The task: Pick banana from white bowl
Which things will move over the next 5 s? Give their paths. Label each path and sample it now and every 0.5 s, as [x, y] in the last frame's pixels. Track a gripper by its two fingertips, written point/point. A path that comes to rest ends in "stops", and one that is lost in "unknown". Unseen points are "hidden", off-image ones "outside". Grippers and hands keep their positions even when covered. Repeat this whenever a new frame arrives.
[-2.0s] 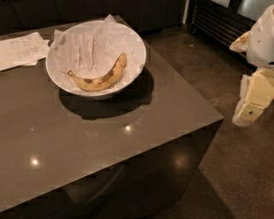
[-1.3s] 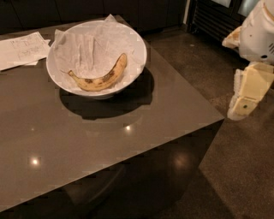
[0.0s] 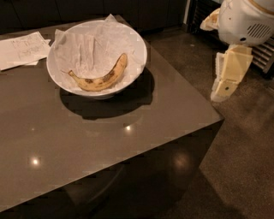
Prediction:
robot gripper: [216, 98]/[202, 27] [203, 82]/[184, 14] [191, 74]/[170, 7] [174, 63]/[154, 3] [149, 53]/[129, 9] [136, 58]/[114, 20] [129, 66]/[107, 31] [127, 71]/[106, 42] [125, 77]/[105, 50] [123, 81]/[103, 56] [121, 85]/[101, 61]

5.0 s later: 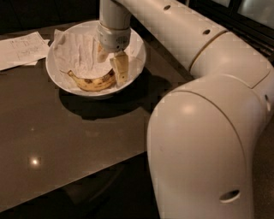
spotted yellow banana: [103, 80] [103, 80] [103, 80] [103, 80] [104, 80] [104, 79] [104, 78] [102, 73] [101, 68] [99, 63] [101, 63]
robot gripper: [121, 85]/[101, 61] [120, 87]/[100, 64] [118, 88]/[99, 67] [118, 88]/[102, 70] [116, 87]/[108, 75] [116, 86]/[108, 74] [116, 85]/[108, 73] [114, 79]/[107, 67] [113, 75]/[106, 63] [112, 71]/[106, 58] [113, 71]/[107, 58]

